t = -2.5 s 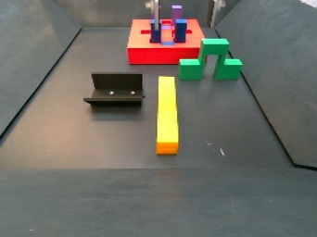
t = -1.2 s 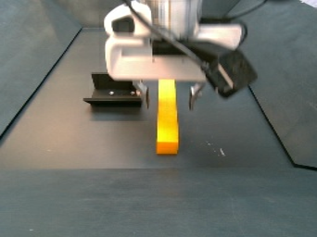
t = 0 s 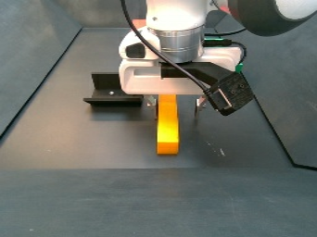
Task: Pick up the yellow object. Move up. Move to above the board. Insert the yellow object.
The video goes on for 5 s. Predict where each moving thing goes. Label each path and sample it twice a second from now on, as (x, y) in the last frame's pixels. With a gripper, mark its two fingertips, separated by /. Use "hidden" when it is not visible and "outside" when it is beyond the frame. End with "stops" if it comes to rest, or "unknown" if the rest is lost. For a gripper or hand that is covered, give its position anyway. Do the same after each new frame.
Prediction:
yellow bar: (168, 114) (168, 114) (168, 114) (168, 114) (172, 114) (177, 115) (179, 115) (180, 102) (191, 50) (204, 2) hidden
gripper: (156, 115)/(193, 116) (151, 113)/(188, 114) (153, 113)/(191, 114) (155, 113)/(192, 114) (168, 115)/(185, 115) (169, 115)/(186, 115) (169, 114)/(185, 114) (170, 99)/(188, 99) (173, 48)/(196, 48) outside outside

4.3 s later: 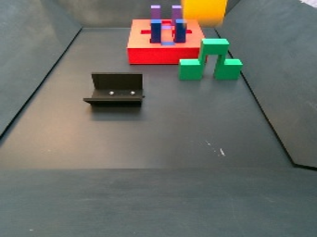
yellow bar: (204, 2) hidden hidden hidden hidden hidden (166, 0) (165, 3) (167, 7) (171, 8) (171, 8)
gripper: outside outside outside outside outside outside outside (156, 1)/(169, 1) (160, 7)/(172, 7) (163, 10)/(176, 9) (163, 10)/(175, 10)

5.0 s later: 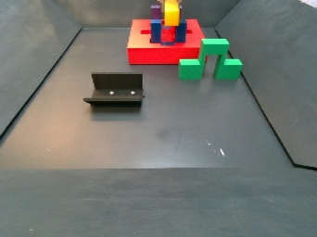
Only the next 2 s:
yellow bar: (171, 8) (168, 9) (168, 13) (167, 17) (167, 23)
gripper: (163, 10)/(175, 10) (159, 11)/(171, 10) (161, 15)/(173, 15) (160, 19)/(171, 18) (160, 25)/(171, 24)

